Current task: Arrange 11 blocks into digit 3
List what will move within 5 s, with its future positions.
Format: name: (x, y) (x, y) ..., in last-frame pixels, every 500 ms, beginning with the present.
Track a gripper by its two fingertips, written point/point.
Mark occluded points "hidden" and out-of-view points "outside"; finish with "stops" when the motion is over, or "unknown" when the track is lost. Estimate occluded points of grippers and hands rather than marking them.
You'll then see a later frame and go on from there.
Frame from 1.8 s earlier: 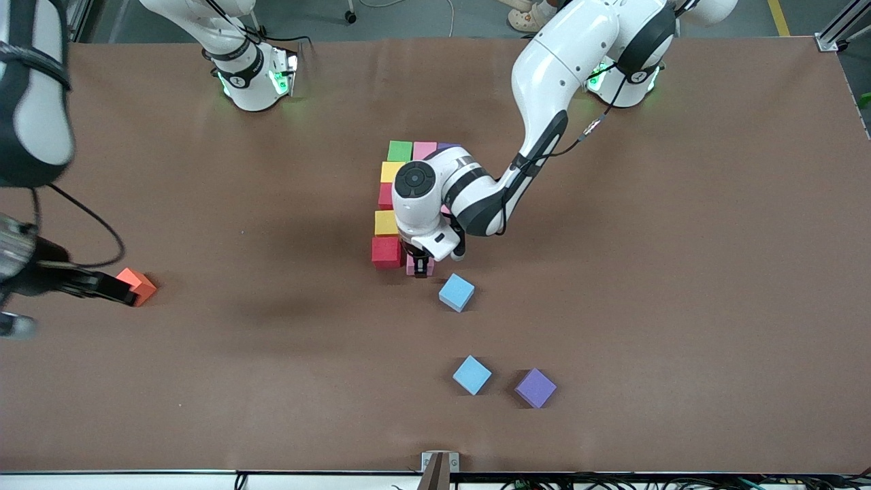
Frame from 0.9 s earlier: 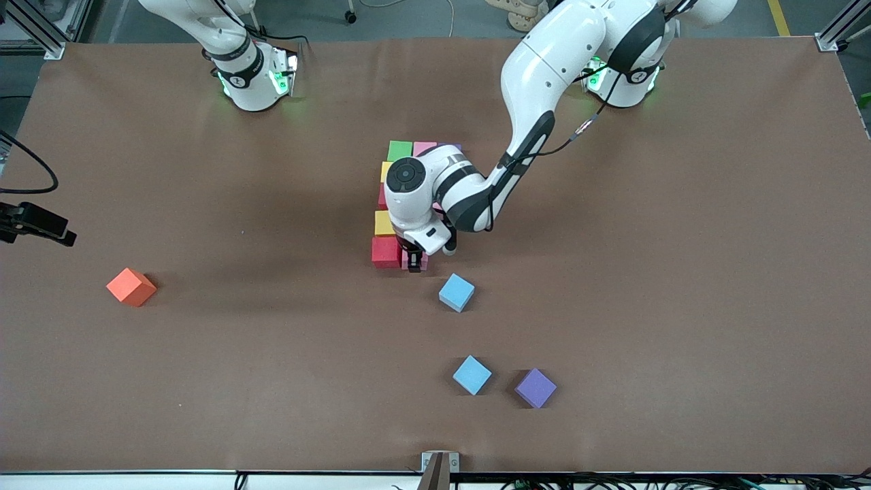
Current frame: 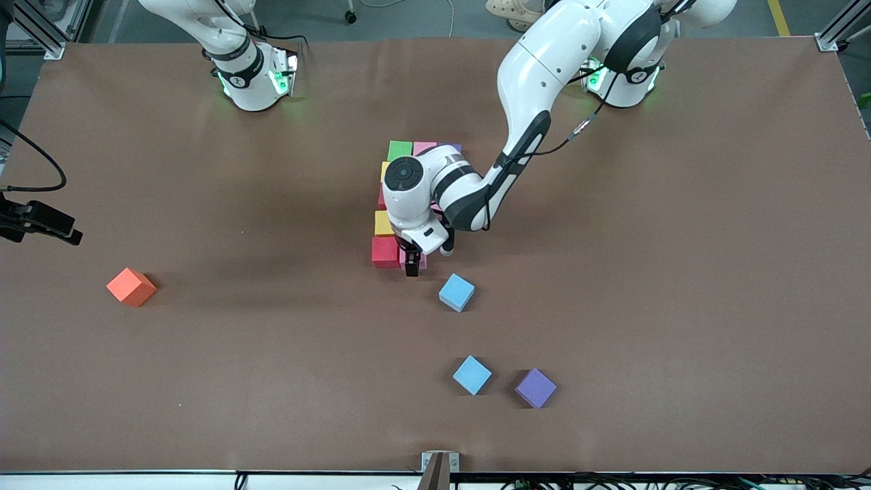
light blue block: (456, 293) (456, 293) (456, 293) (456, 293) (456, 293) (456, 293) (456, 291) (455, 284) (448, 268) (445, 260) (442, 255)
robot's left gripper: (413, 271)/(415, 240) (410, 264)/(413, 231) (415, 269)/(434, 238) (454, 300)/(478, 272) (446, 303)/(470, 277) (446, 303)/(469, 277) (448, 298)/(461, 283) (453, 287)/(455, 282) (444, 269)/(445, 265) (446, 262)/(446, 258) (436, 252)/(436, 248)

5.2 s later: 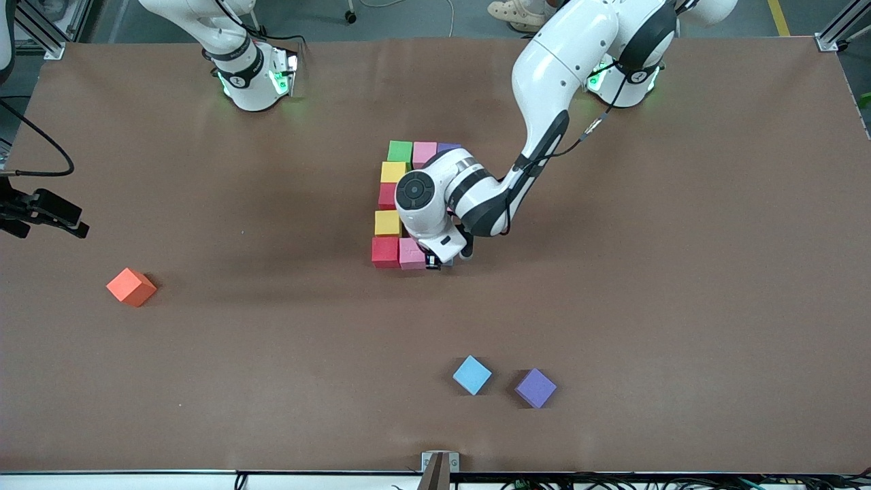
robot's left gripper: (438, 254)/(438, 250) (442, 258)/(442, 254) (437, 258)/(438, 254) (434, 260)/(434, 256) (432, 265)/(434, 253) (426, 275)/(430, 242) (444, 285)/(453, 249) (553, 329)/(566, 287) (651, 340)/(672, 298) (751, 282)/(786, 253) (764, 205)/(814, 189)

